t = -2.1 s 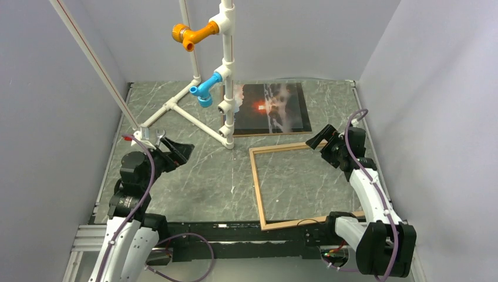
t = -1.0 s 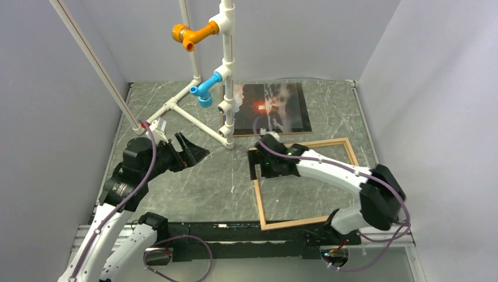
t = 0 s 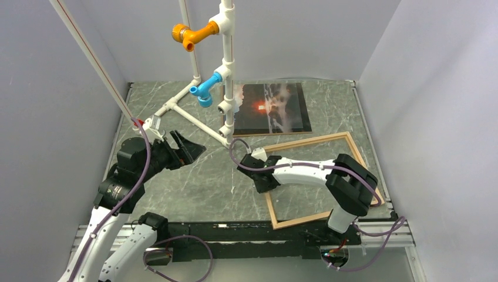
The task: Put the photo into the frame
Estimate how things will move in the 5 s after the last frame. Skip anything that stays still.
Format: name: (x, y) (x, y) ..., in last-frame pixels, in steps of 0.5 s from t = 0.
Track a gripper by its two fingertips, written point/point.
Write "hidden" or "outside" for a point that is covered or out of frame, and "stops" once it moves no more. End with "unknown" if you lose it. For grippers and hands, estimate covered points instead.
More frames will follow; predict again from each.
wooden picture frame: (314, 178) (320, 175) (321, 174) (321, 174) (321, 174) (321, 174) (321, 174) (323, 176) (326, 182) (324, 181) (329, 169)
robot's left gripper: (188, 152)/(205, 147) (188, 154)/(205, 149) (188, 155)/(206, 151) (190, 155)/(208, 152) (221, 162)/(237, 165) (260, 162)/(281, 171) (252, 175)/(272, 179) (264, 170)/(279, 172) (273, 166)/(274, 166) (269, 167)/(270, 167) (274, 156)/(275, 155)
robot's right gripper: (264, 188)/(267, 187) (272, 187)/(276, 186) (271, 178)/(291, 175) (298, 161)/(316, 171) (292, 170)/(310, 180) (298, 165)/(315, 176) (302, 166)/(317, 178) (302, 166)/(318, 178) (304, 164)/(320, 176) (304, 164)/(321, 176) (305, 158)/(322, 170)

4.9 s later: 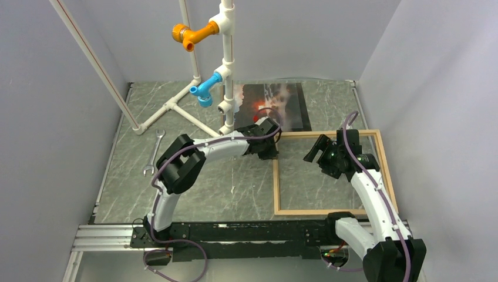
wooden picture frame: (331, 172) (321, 155) (321, 152) (321, 152) (319, 151) (306, 146) (300, 138) (299, 137) (299, 137) (300, 139) (307, 152)
robot's left gripper: (275, 157)/(276, 157) (266, 150)/(270, 148) (267, 159)/(284, 154) (270, 149)/(290, 152) (256, 142)/(274, 150) (249, 143)/(267, 152) (249, 146)/(267, 155) (246, 144)/(264, 153) (236, 143)/(253, 153) (233, 141)/(250, 150) (232, 140)/(249, 149)
robot's right gripper: (305, 158)/(322, 170) (305, 159)/(322, 171) (306, 162)/(323, 174) (306, 178)/(322, 193) (306, 188)/(316, 198) (312, 190)/(313, 191) (324, 171)/(325, 172) (314, 163)/(333, 172) (272, 162)/(294, 161) (252, 171)/(269, 163) (265, 171)/(265, 171)

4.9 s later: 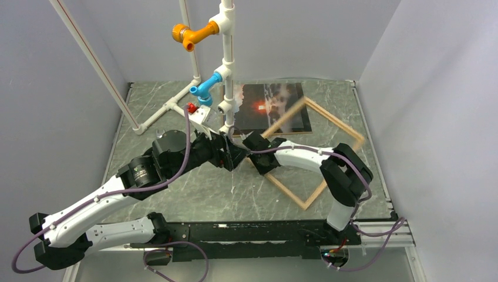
wooden picture frame: (305, 150) (327, 172) (327, 172) (327, 172) (327, 172) (321, 170) (315, 165) (315, 164) (312, 164) (308, 162) (306, 161)
robot's left gripper: (232, 140)/(250, 149) (227, 142)/(245, 151) (225, 142)/(244, 150) (224, 141)/(243, 149) (222, 142)/(241, 150) (221, 142)/(240, 150) (220, 142)/(240, 149) (220, 142)/(239, 149) stops
robot's right gripper: (263, 171)/(265, 170) (274, 182)/(292, 177) (272, 156)/(294, 159) (291, 142)/(308, 152) (293, 143)/(297, 146) (283, 144)/(288, 146) (280, 142)/(282, 142) (276, 148)/(295, 148) (276, 140)/(292, 146) (271, 137)/(289, 145) (268, 129)/(283, 135)

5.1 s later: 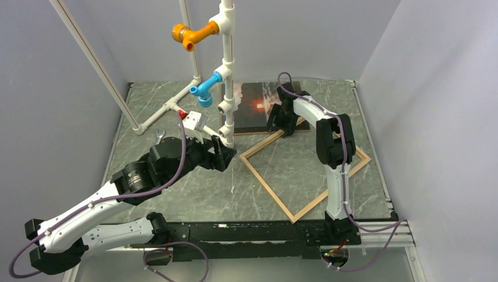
wooden picture frame: (306, 161) (314, 145) (321, 154) (330, 164) (334, 165) (336, 168) stops
white pipe stand with orange and blue taps: (198, 83) (198, 83) (198, 83) (198, 83) (198, 83) (198, 83) (198, 83) (198, 83) (198, 83) (188, 85) (179, 89)
robot's left gripper: (215, 142)/(236, 149) (212, 142)/(233, 149) (213, 143)/(234, 150) (217, 144)/(238, 152) (218, 145)/(239, 152) (218, 145)/(239, 152) (211, 145)/(232, 147) (209, 153)/(229, 154) (229, 154)/(247, 163) (228, 148)/(246, 158) (225, 146)/(244, 157)
robot's right gripper: (268, 131)/(282, 137) (276, 139)/(277, 139) (283, 148)/(285, 149) (289, 161)/(291, 161) (291, 162)/(293, 162) (298, 167)/(300, 167) (291, 167)/(306, 166) (279, 156)/(300, 156) (248, 129)/(267, 130) (229, 134)/(248, 134) (206, 149)/(226, 147)

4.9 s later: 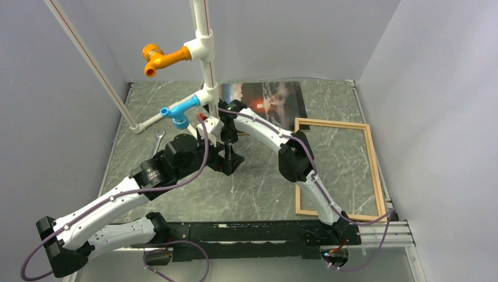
white pipe stand with orange and blue taps: (179, 89) (179, 89) (179, 89) (172, 87) (164, 85) (156, 82) (150, 81) (146, 81) (143, 80) (140, 80) (138, 79)
robot's left gripper: (225, 146)/(244, 157) (238, 149)/(255, 160) (266, 141)/(285, 154) (248, 124)/(267, 129) (234, 122)/(252, 124) (227, 123)/(247, 124) (219, 128)/(238, 128) (217, 128)/(236, 128) (216, 129)/(234, 127) (212, 127)/(231, 124) (209, 127)/(228, 123)
robot's right gripper: (207, 148)/(226, 146) (236, 148)/(256, 148) (267, 132)/(287, 136) (284, 116)/(301, 122) (283, 106)/(300, 113) (286, 109)/(302, 116) (287, 111)/(303, 119) stops

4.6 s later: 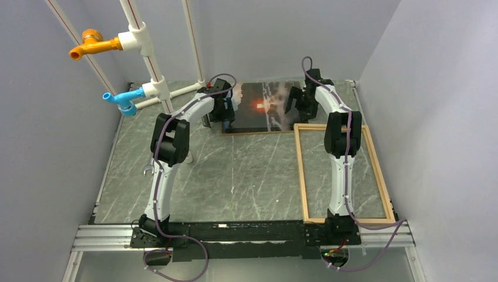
robot's left gripper: (210, 127)/(229, 123) (210, 127)/(228, 123) (213, 126)/(230, 121) (216, 127)/(234, 122) (219, 132)/(238, 129) (213, 131)/(232, 129) (212, 124)/(230, 119) (223, 120)/(236, 117) (219, 124)/(235, 120) (211, 122)/(229, 120) (213, 123)/(230, 120)

